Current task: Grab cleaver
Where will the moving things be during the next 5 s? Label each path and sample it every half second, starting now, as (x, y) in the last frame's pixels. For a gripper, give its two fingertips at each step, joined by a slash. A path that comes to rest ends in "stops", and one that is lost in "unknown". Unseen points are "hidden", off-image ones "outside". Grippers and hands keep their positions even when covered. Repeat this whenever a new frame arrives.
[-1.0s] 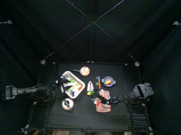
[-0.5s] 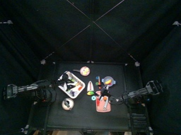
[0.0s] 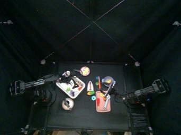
robot's left gripper: (77, 82)/(79, 86) (75, 82)/(80, 85) (73, 86)/(79, 89) (73, 90)/(78, 92) (72, 91)/(77, 93) (72, 91)/(77, 93) (72, 91)/(77, 94) (72, 91)/(77, 93) (72, 90)/(77, 93) (72, 90)/(77, 93) (72, 90)/(76, 92)

